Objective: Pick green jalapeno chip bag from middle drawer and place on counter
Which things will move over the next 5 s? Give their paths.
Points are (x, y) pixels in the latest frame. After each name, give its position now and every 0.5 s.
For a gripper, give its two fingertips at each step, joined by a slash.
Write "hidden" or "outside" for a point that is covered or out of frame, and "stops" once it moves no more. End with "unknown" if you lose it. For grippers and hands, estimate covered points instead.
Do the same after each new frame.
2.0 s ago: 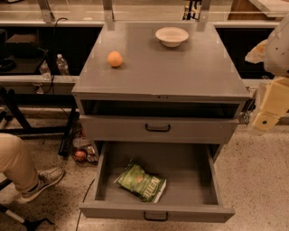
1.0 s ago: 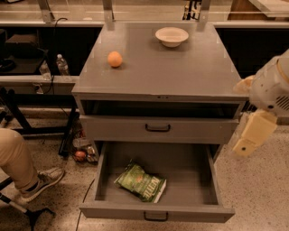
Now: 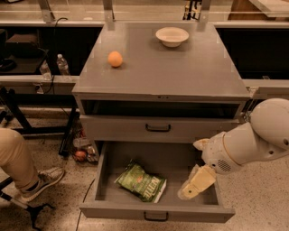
robot gripper: (194, 144)/(180, 197) (192, 147)/(179, 198) (190, 157)/(175, 201) (181, 159)/(166, 198) (172, 157)/(157, 192) (166, 156)/(151, 190) (161, 156)/(148, 190) (156, 157)/(143, 192) (151, 162)/(141, 190) (148, 168)/(141, 186) (144, 174)/(140, 183)

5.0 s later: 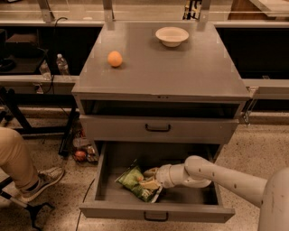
green jalapeno chip bag: (140, 183) (144, 179) (152, 175) (162, 171) (171, 166) (198, 152) (208, 145) (209, 122) (202, 96) (194, 69) (187, 62)
robot gripper: (144, 174)/(140, 183) (148, 172)/(146, 178) (156, 169)/(154, 174) (167, 165)/(165, 171) (178, 161)/(175, 167) (206, 148)/(201, 155) (216, 141)/(211, 148) (217, 119)/(212, 127) (209, 92)/(205, 100) (201, 65)/(198, 73) (193, 51)/(188, 65)

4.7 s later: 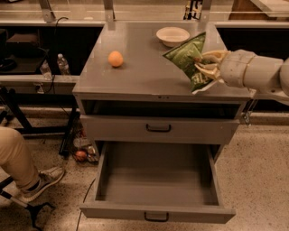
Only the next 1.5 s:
green jalapeno chip bag: (192, 60) (184, 62) (176, 64) (171, 65)
robot gripper: (199, 56)/(195, 65) (191, 48)/(184, 66) (183, 40)/(173, 67) (178, 34)/(166, 68)

